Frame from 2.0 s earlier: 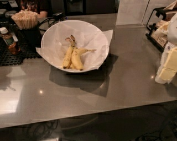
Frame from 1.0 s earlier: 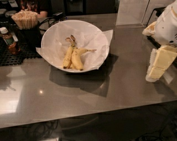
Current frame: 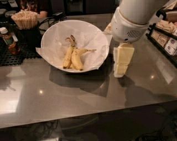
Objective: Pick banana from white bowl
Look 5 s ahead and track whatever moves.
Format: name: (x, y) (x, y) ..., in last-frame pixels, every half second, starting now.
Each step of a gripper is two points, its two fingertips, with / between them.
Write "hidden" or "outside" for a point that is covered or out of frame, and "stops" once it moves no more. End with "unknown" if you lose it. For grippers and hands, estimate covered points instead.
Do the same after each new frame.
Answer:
robot gripper: (118, 76)/(105, 32) (113, 71)/(98, 29) (107, 66)/(87, 25) (102, 59)/(73, 22) (96, 53)/(58, 18) (92, 55)/(54, 21) (88, 56)/(50, 23) (87, 62)/(52, 30) (86, 66)/(53, 36) (86, 67)/(54, 38) (88, 66)/(55, 38)

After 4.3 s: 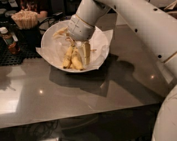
large yellow banana: (76, 57) (76, 57) (77, 57) (77, 57) (77, 57) (77, 57) (77, 57) (77, 57) (76, 58) (74, 57) (72, 55)
robot gripper: (85, 67)/(53, 38) (87, 66)/(55, 38) (89, 65)/(56, 38) (89, 63)/(58, 37) (89, 61)/(58, 35) (89, 62)/(58, 36) (88, 67)/(58, 41) (88, 68)/(58, 42) (84, 68)/(60, 49) (80, 67)/(64, 55) (76, 63)/(65, 53)

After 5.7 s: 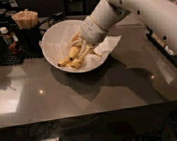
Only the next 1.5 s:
large yellow banana: (75, 51) (84, 46) (94, 41) (100, 39)
robot gripper: (79, 58)/(69, 47) (85, 54)/(75, 42) (94, 50)/(84, 34) (100, 48)/(90, 28)

